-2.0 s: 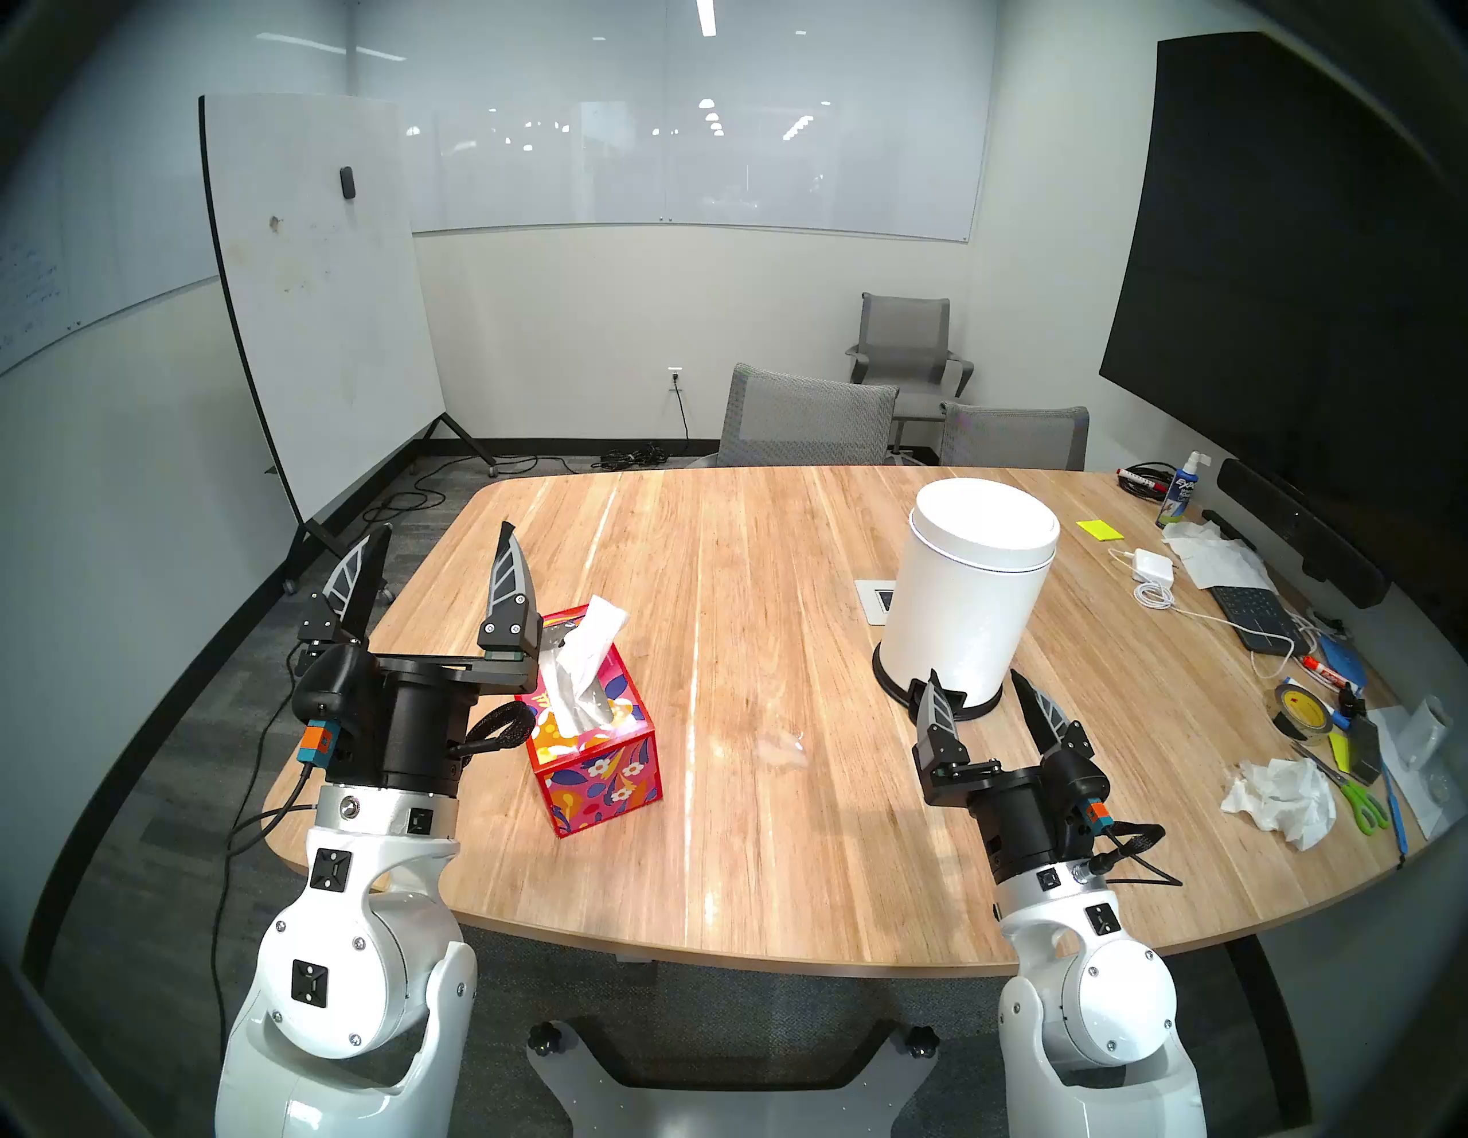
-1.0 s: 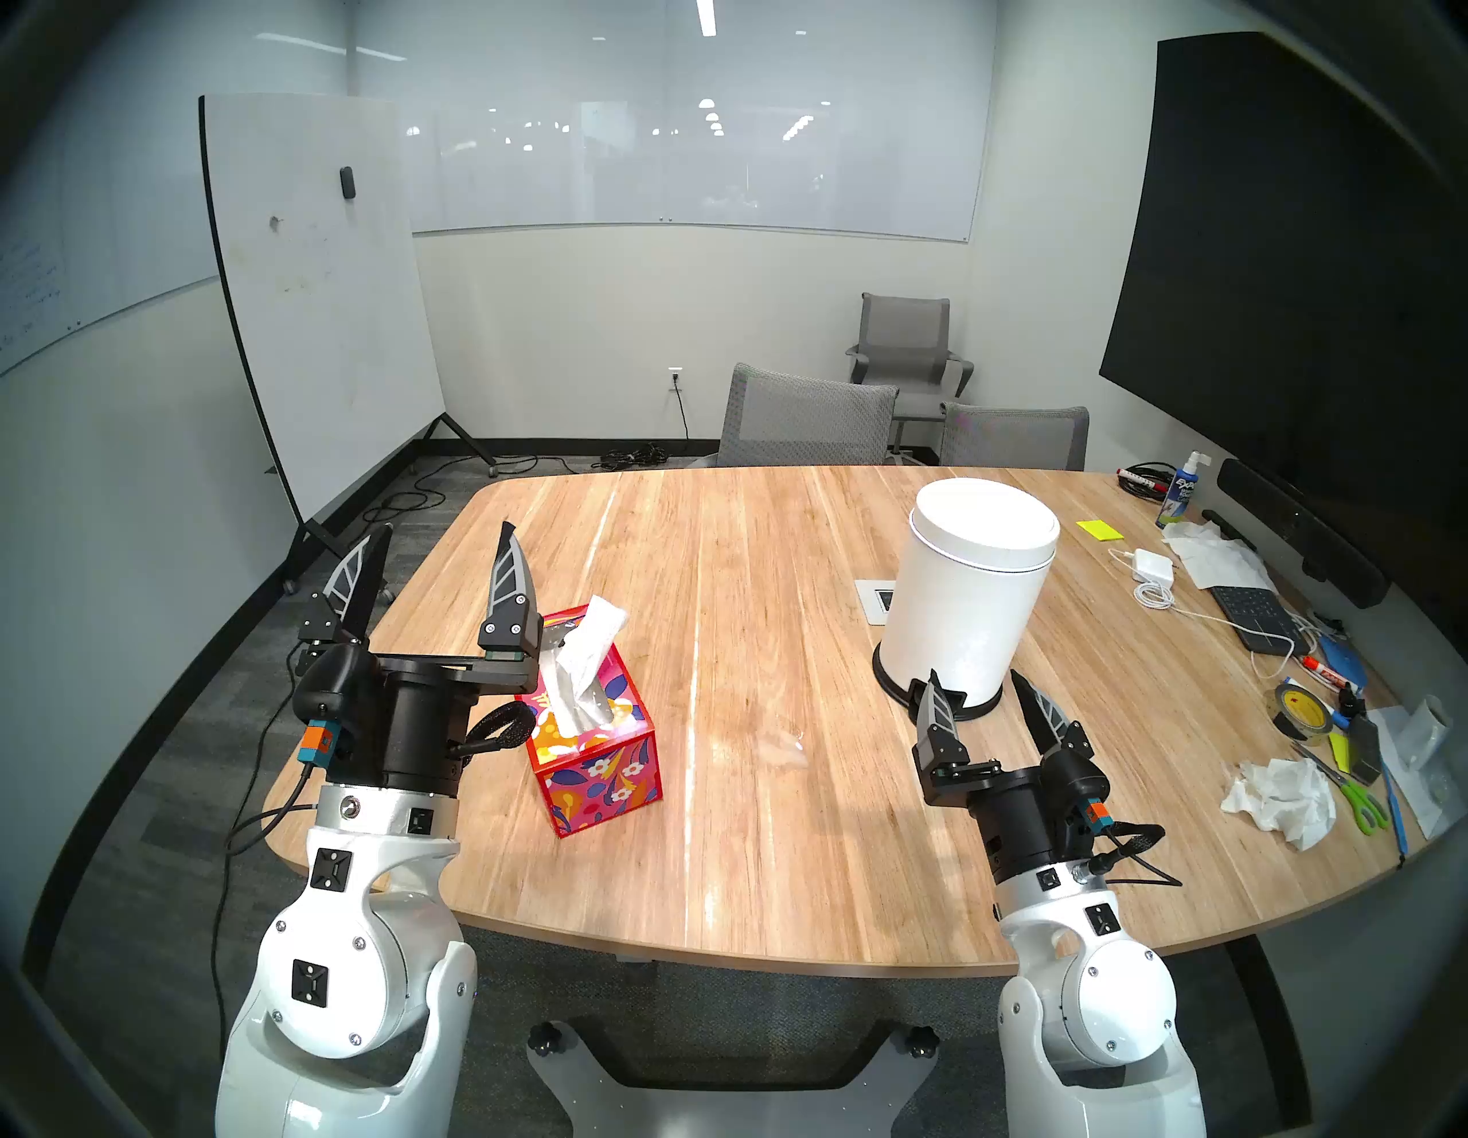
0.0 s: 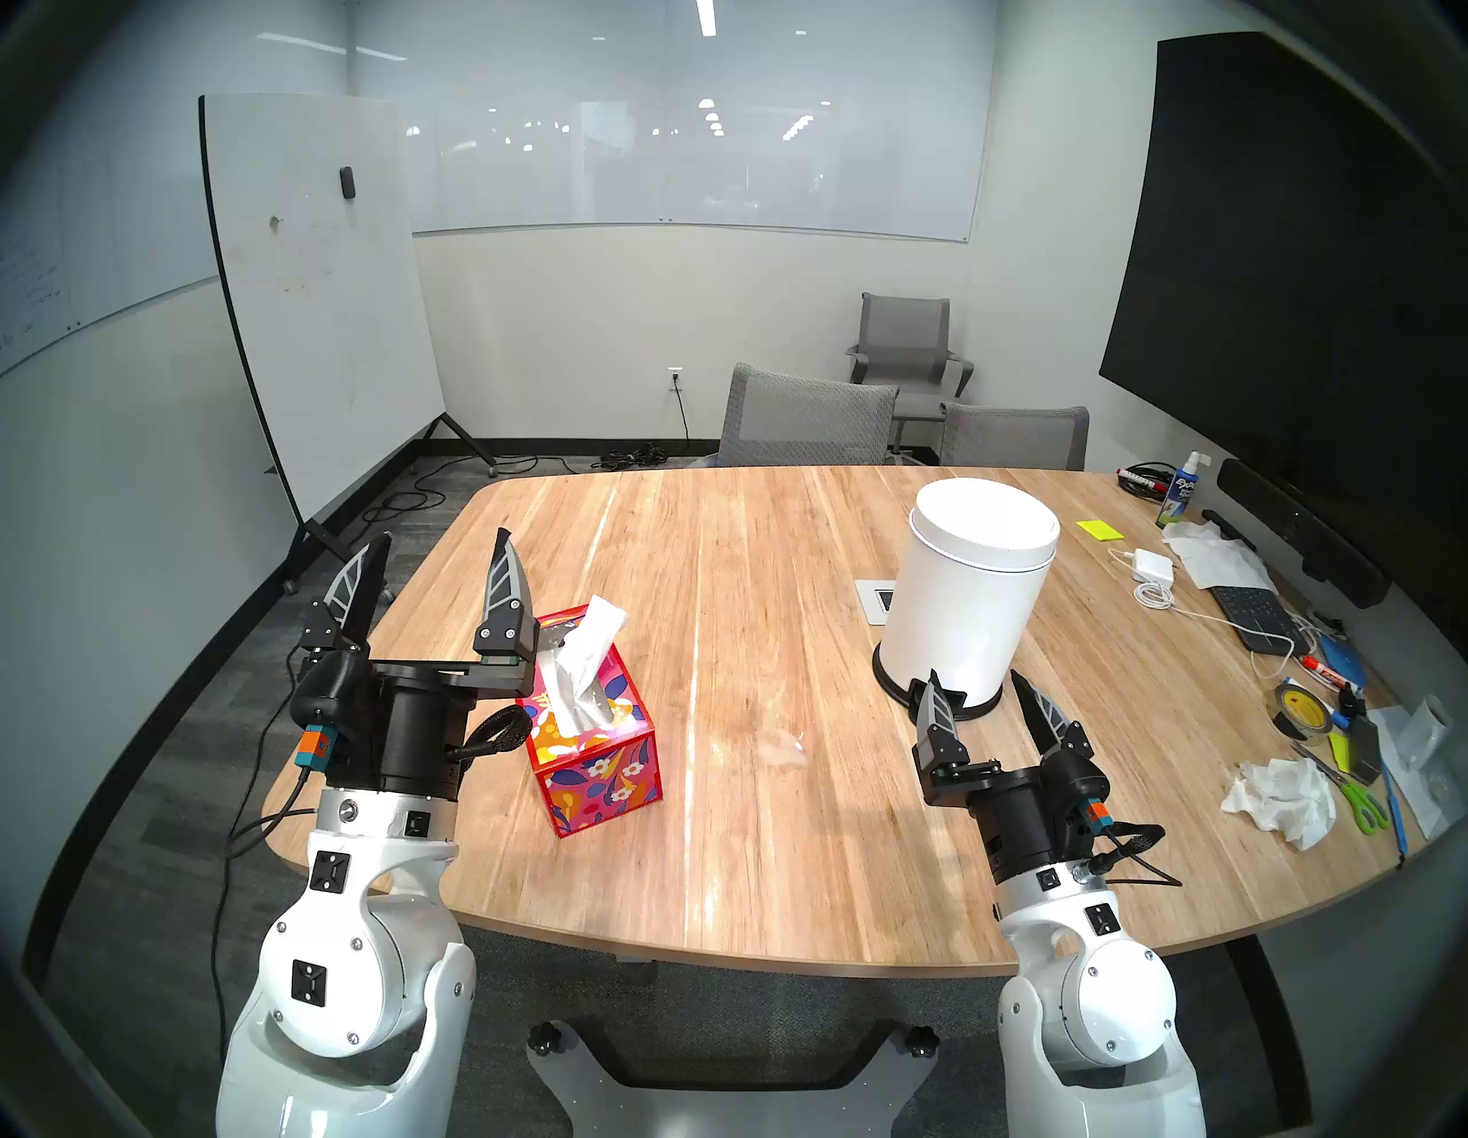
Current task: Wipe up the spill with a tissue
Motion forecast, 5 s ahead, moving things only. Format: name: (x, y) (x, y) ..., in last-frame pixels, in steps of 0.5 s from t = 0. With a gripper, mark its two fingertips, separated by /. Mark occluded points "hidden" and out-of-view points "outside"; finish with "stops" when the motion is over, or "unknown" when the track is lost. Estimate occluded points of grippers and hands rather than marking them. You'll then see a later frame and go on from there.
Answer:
robot's left gripper: (391, 531)/(499, 528) (409, 532)/(510, 531) (422, 550)/(517, 546) (431, 542)/(523, 543) (442, 535)/(531, 539) (449, 532)/(536, 536) (452, 545)/(536, 543) (464, 530)/(549, 534) (471, 522)/(555, 529) stops

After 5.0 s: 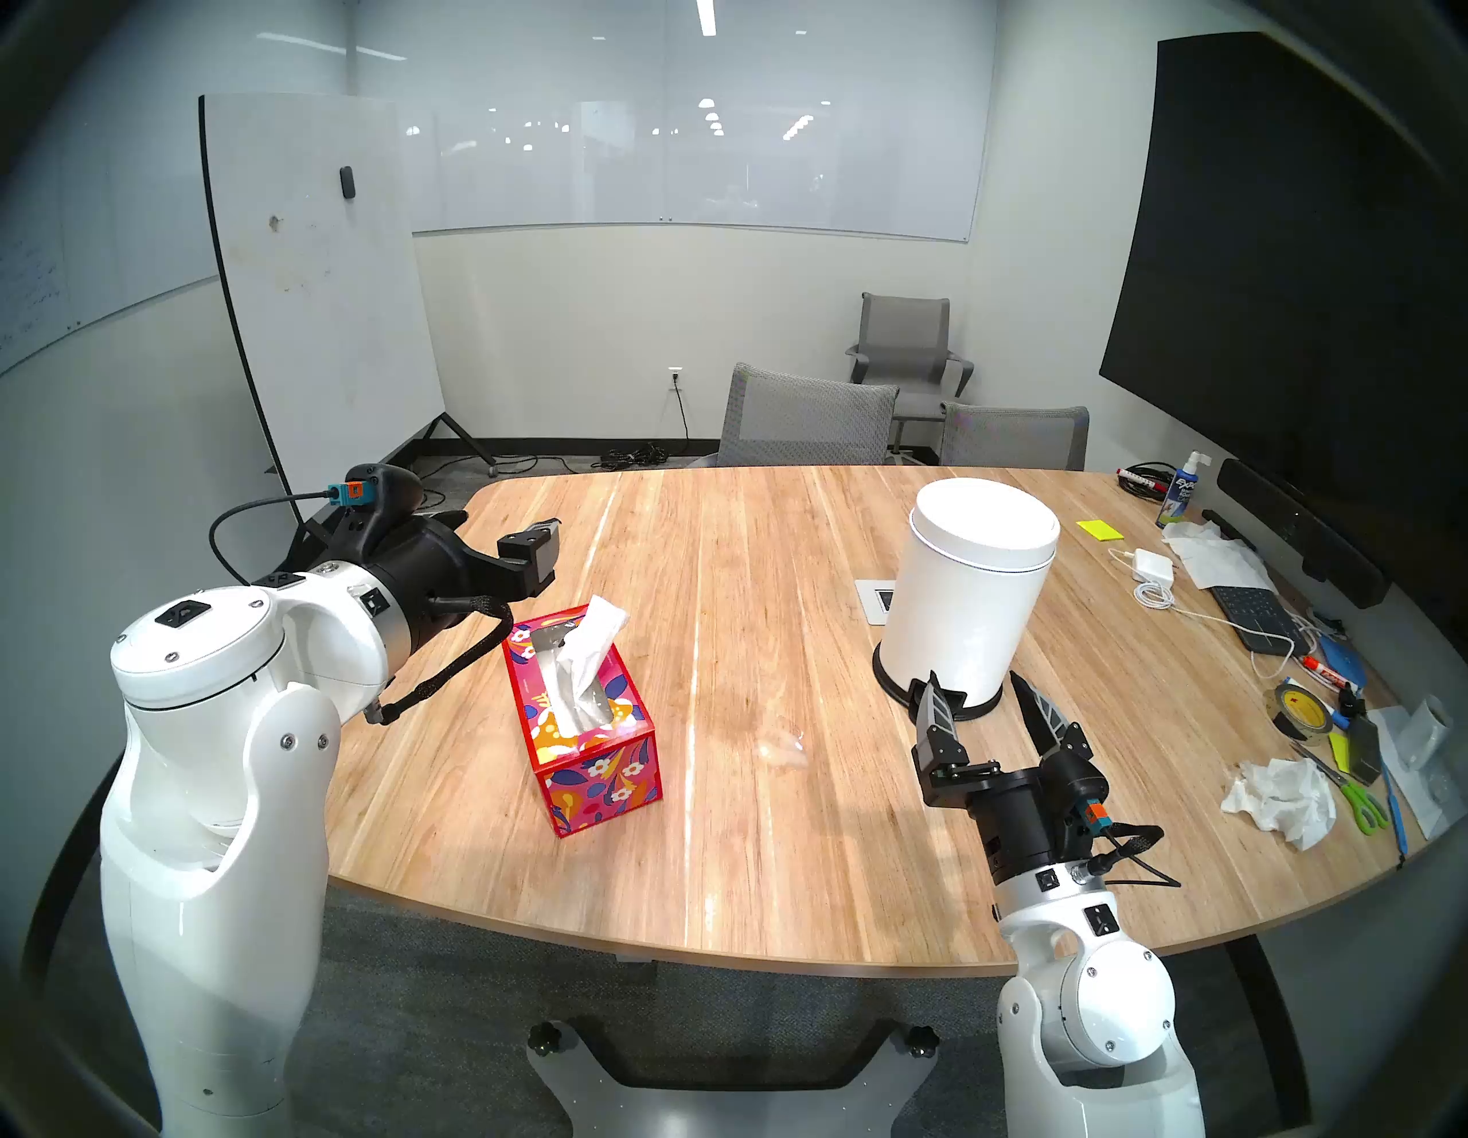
robot's left gripper: (470, 510)/(553, 517) (470, 509)/(554, 516) (515, 462)/(598, 470) (544, 520)/(624, 528) (544, 653)/(621, 658) (527, 678)/(603, 681) (544, 698)/(618, 700) (542, 690)/(614, 692) (546, 690)/(616, 693) (546, 661)/(616, 665) (559, 655)/(628, 660)

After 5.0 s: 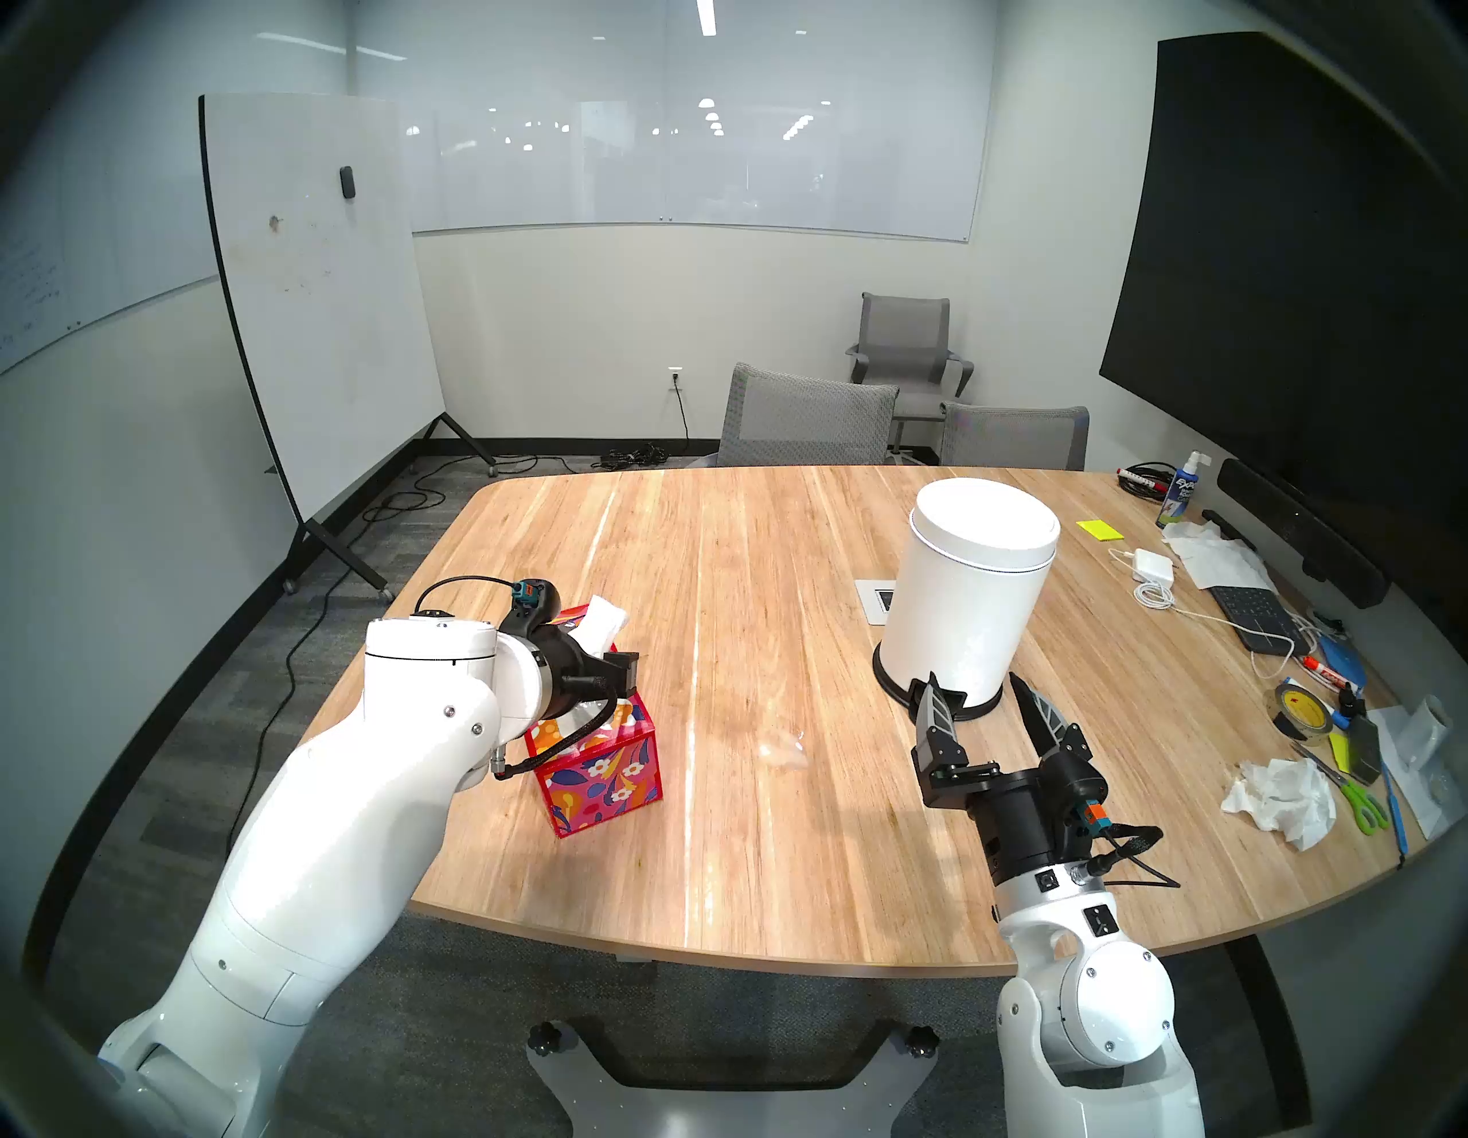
white tissue: (583, 658) (583, 658) (587, 663) (595, 647) (602, 630) (609, 618) (616, 621) (667, 640) (722, 658) (768, 670) (776, 623)
robot's left gripper: (559, 655)/(628, 660) (548, 658)/(616, 662) (579, 666)/(582, 666) (581, 651)/(584, 651) (589, 606)/(592, 606) (607, 599)/(609, 599) (613, 610)/(616, 610) (648, 624)/(651, 624) (731, 668)/(734, 669) (774, 683)/(777, 683) (776, 604)/(779, 604)

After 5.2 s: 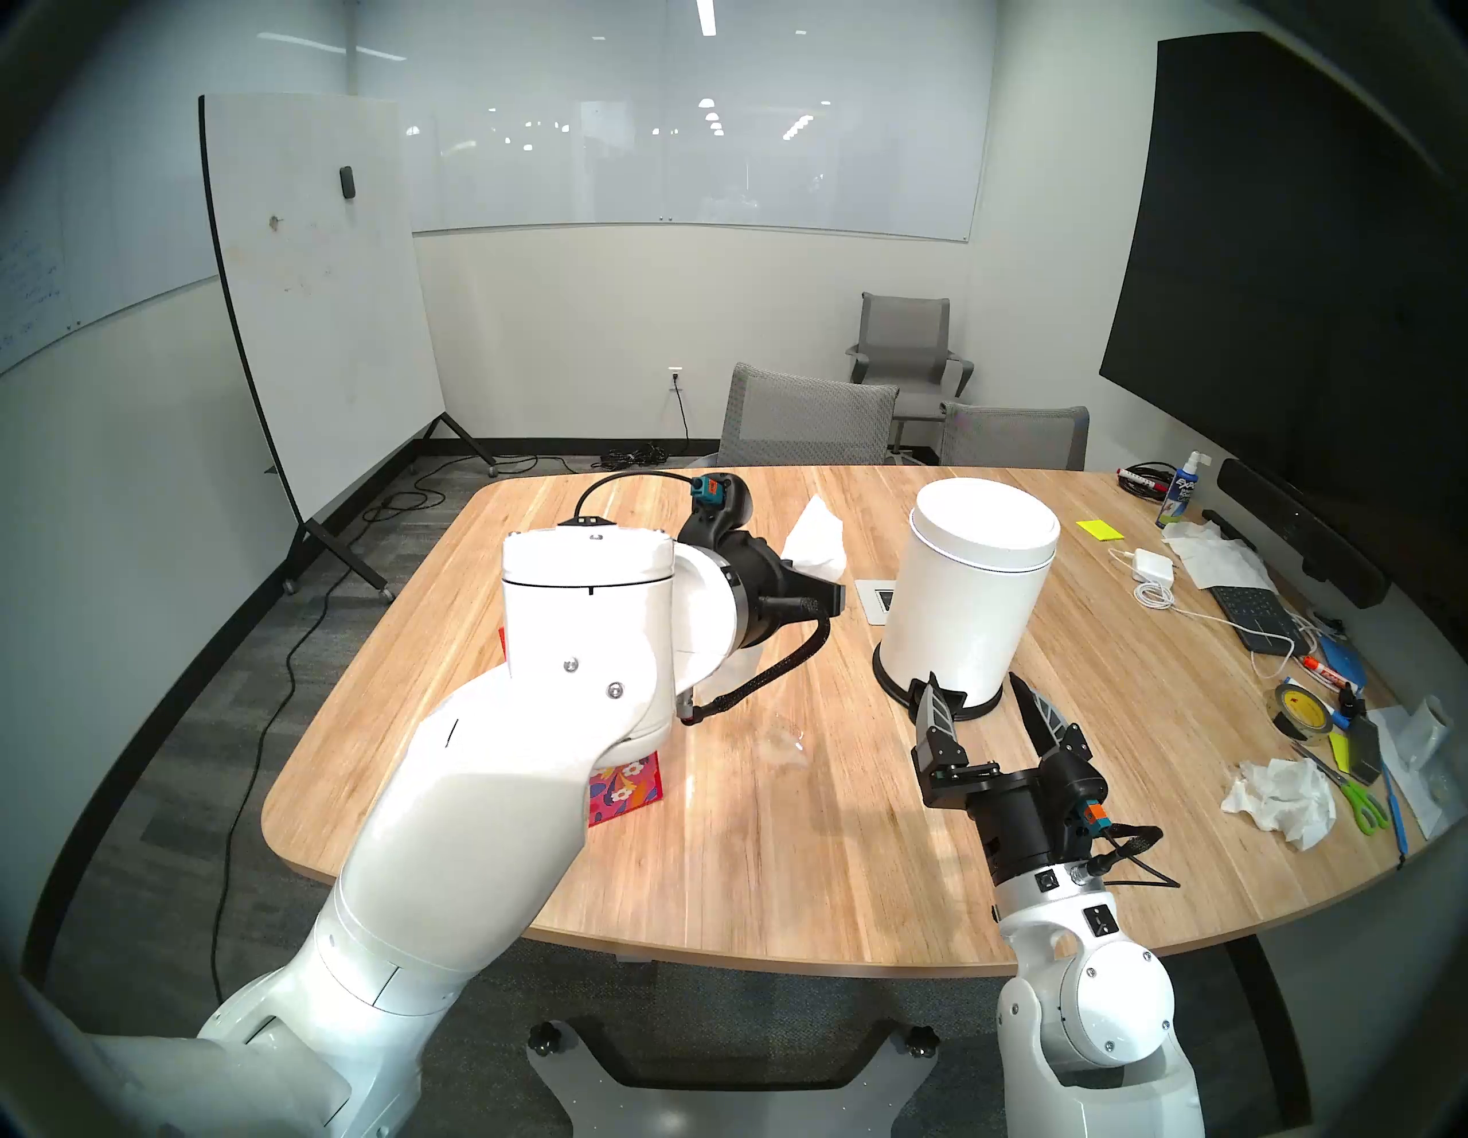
white tissue: (775, 599) (780, 630) (792, 770) (759, 796) (759, 796) (759, 796) (755, 791) (759, 781) (773, 772) stops
robot's left gripper: (789, 571)/(792, 572) (777, 586)/(780, 586) (795, 742)/(798, 743) (759, 776)/(761, 776) (761, 765)/(764, 765) (779, 772)/(781, 772) (768, 754)/(770, 754) (768, 766)/(770, 766) (787, 751)/(789, 751) (797, 759)/(799, 759) (771, 749)/(774, 749)

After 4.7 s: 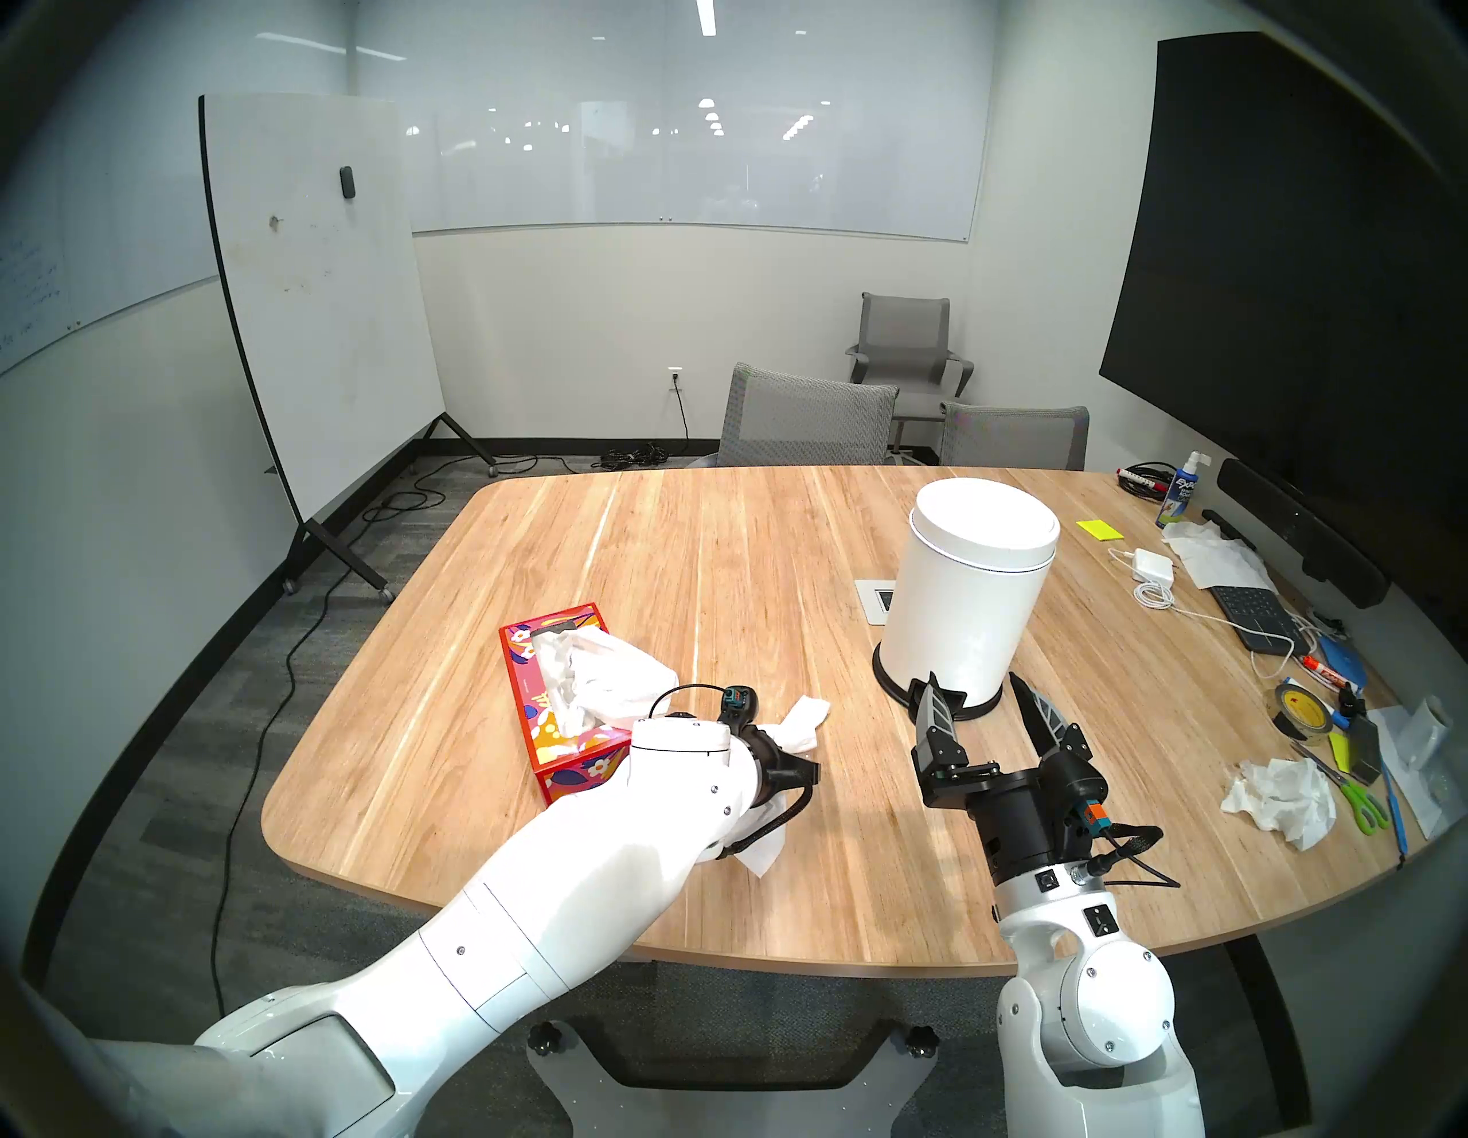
white tissue: (775, 780) (783, 765) (802, 749) (817, 764) (806, 774) (799, 772) (809, 767) (814, 780) (797, 783) (803, 761) (801, 751)
robot's left gripper: (776, 755)/(778, 755) (786, 744)/(788, 744) (817, 739)/(819, 739) (837, 770)/(839, 771) (803, 762)/(805, 762) (786, 747)/(788, 747) (816, 758)/(818, 758) (835, 801)/(838, 801) (796, 810)/(798, 810) (799, 767)/(801, 768) (829, 794)/(831, 795)

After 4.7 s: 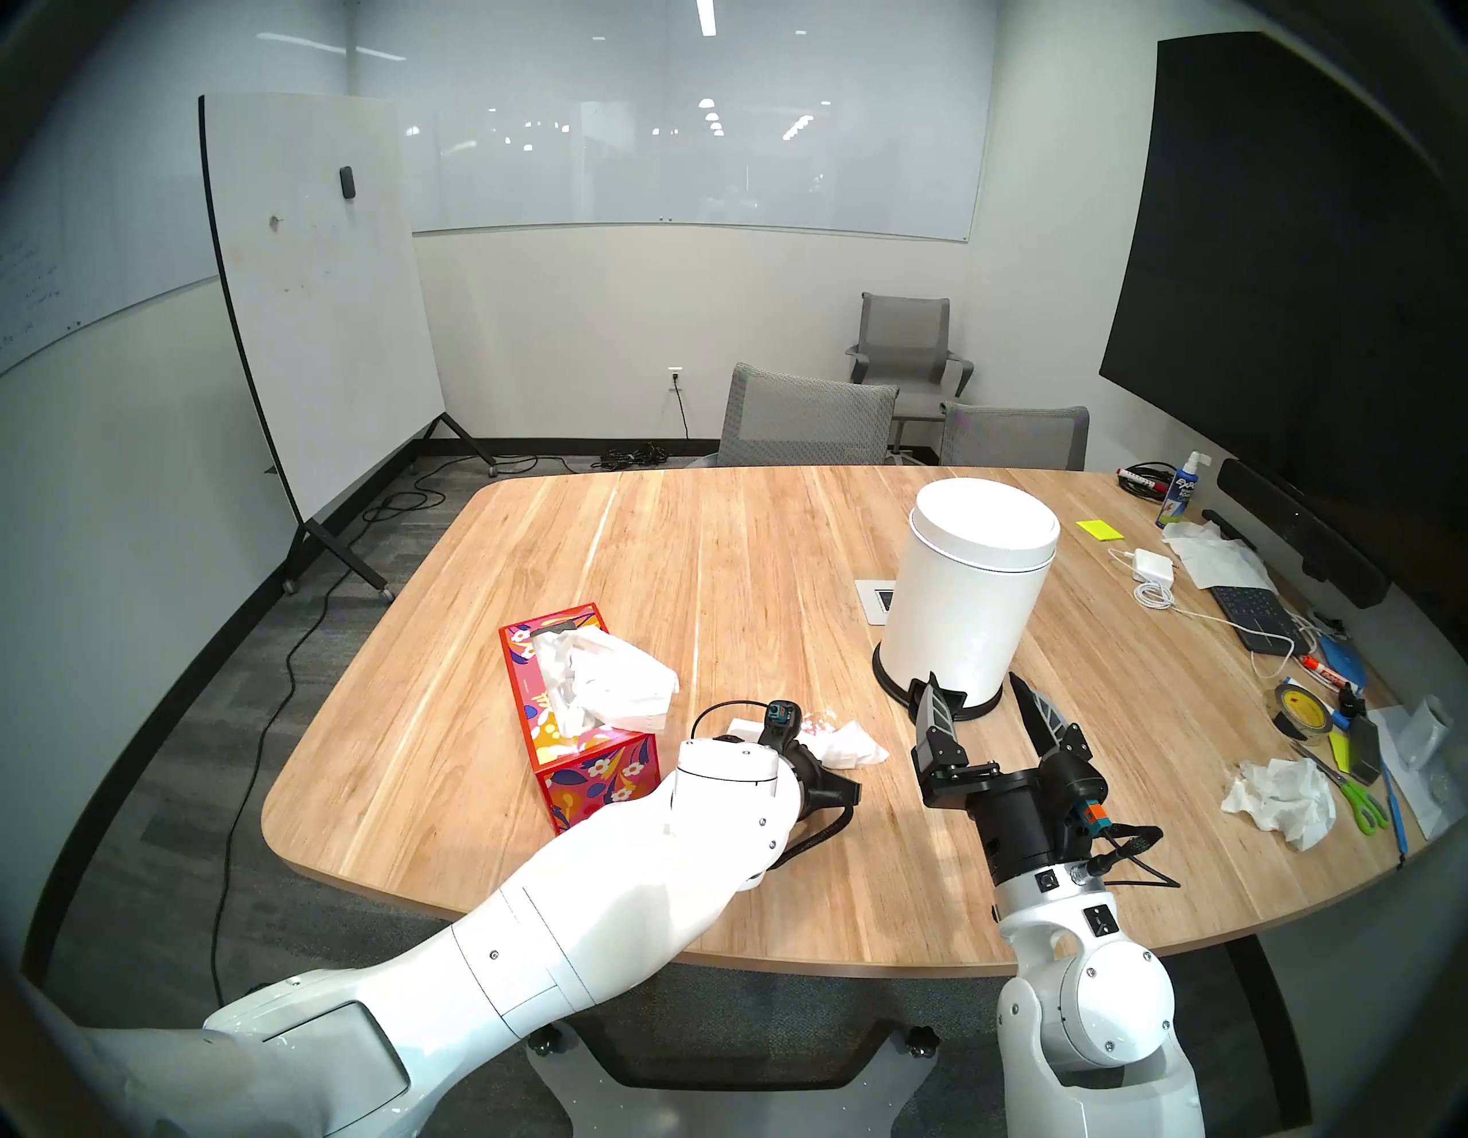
white tissue: (807, 753) (794, 749) (782, 746) (778, 746) (769, 752) (790, 742) (804, 759) (795, 771) (775, 758) (757, 747) (755, 734)
robot's left gripper: (813, 765)/(815, 766) (812, 802)/(815, 802) (768, 756)/(770, 757) (800, 780)/(802, 781) (775, 784)/(778, 785) (798, 753)/(800, 753) (839, 787)/(841, 788) (815, 814)/(817, 814) (783, 800)/(785, 800) (765, 761)/(767, 761) (758, 742)/(760, 742)

